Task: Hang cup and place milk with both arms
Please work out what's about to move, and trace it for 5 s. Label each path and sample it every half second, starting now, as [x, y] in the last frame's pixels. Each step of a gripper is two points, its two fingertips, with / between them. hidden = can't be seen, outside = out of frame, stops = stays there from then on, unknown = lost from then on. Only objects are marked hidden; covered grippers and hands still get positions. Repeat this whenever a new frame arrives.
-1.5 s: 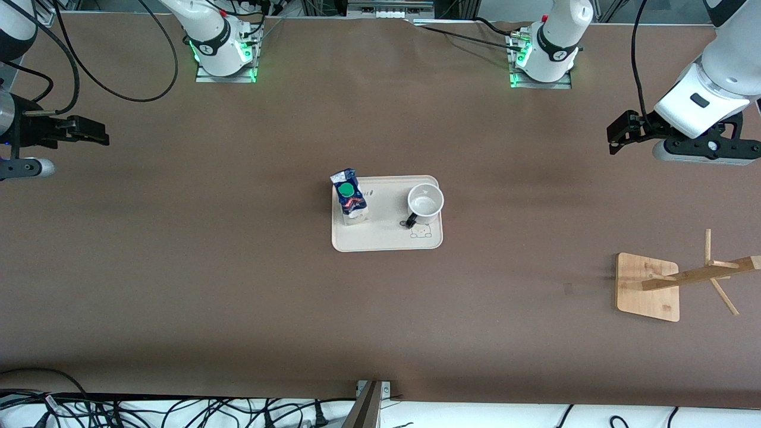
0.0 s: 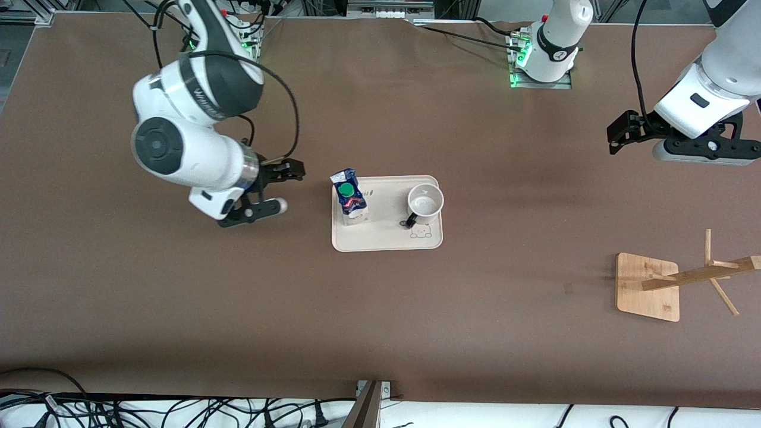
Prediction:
blue and white milk carton: [350, 195] [350, 195] [350, 195] [350, 195] [350, 195] [350, 195] [350, 195] [350, 195] [343, 194] [206, 177] [140, 164]
robot's left gripper: [613, 150]/[663, 154] [612, 148]/[661, 151] [609, 142]/[658, 147] [594, 127]/[638, 143] [582, 126]/[625, 145] [580, 126]/[623, 145] [580, 126]/[623, 145] [576, 124]/[618, 144] [550, 119]/[588, 142] [483, 155]/[514, 180] [422, 173]/[448, 197]
robot's right gripper: [261, 187]/[297, 177] [293, 182]/[330, 173] [319, 182]/[354, 173] [319, 185]/[353, 176] [320, 188]/[354, 179] [321, 192]/[354, 182] [329, 196]/[361, 184] [340, 193]/[353, 188] [332, 187]/[345, 182] [186, 158]/[203, 158] [121, 157]/[137, 161]

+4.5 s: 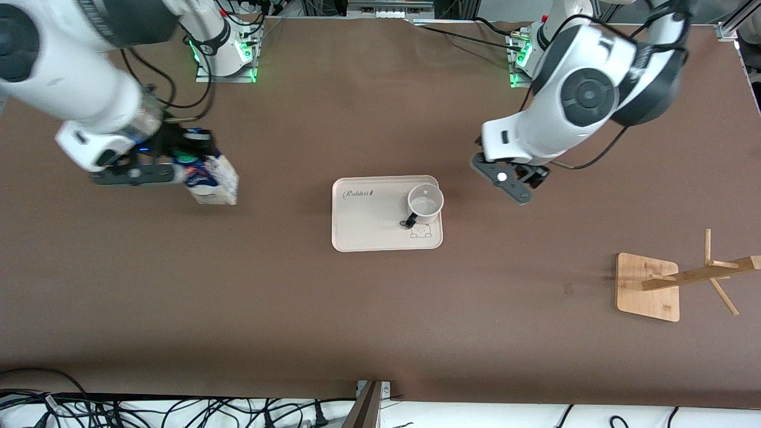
blue and white milk carton: [207, 177] [141, 164] [146, 182] [158, 204] [167, 210] stops
white mug with black handle: [424, 203] [424, 203] [424, 203] [424, 203] [426, 203] [446, 202] [525, 230] [611, 253] [660, 256] [688, 248] [700, 248]
robot's left gripper: [483, 154]/[515, 180] [423, 173]/[448, 197] [401, 179]/[426, 195] [405, 187]/[420, 196] [412, 192]/[414, 193] [426, 191]/[429, 192] [496, 218]/[499, 219] [589, 245]/[593, 245] [654, 245]/[658, 245] [677, 237]/[681, 237] [699, 230]/[703, 230]
robot's right gripper: [187, 158]/[204, 158] [121, 157]/[137, 161] [133, 184]/[148, 187] [142, 199]/[156, 202] [154, 204]/[168, 206] [144, 202]/[174, 207] [137, 201]/[171, 207] [77, 177]/[117, 181] [45, 173]/[91, 175] [19, 166]/[75, 164] [6, 154]/[61, 155]

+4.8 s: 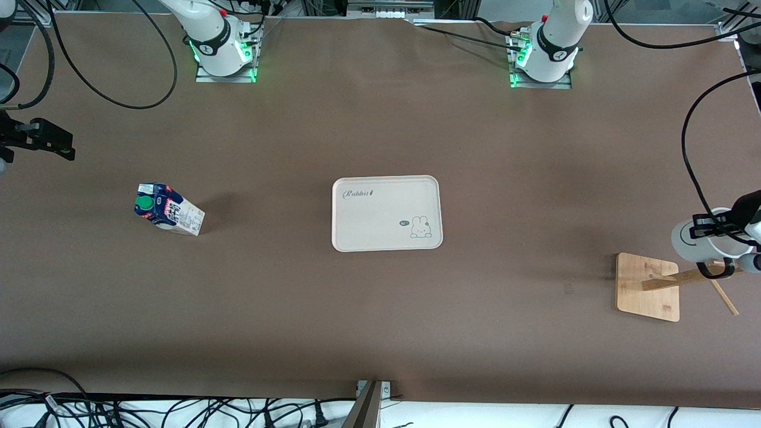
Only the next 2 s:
white mug with black handle: [700, 244] [700, 255] [699, 265] [698, 276] [698, 276]
robot's left gripper: [693, 234]/[696, 234] [691, 225]/[705, 225] [669, 218]/[711, 219] [629, 194]/[676, 196] [627, 181]/[674, 183]
robot's right gripper: [14, 158]/[71, 156] outside/[55, 155] stops

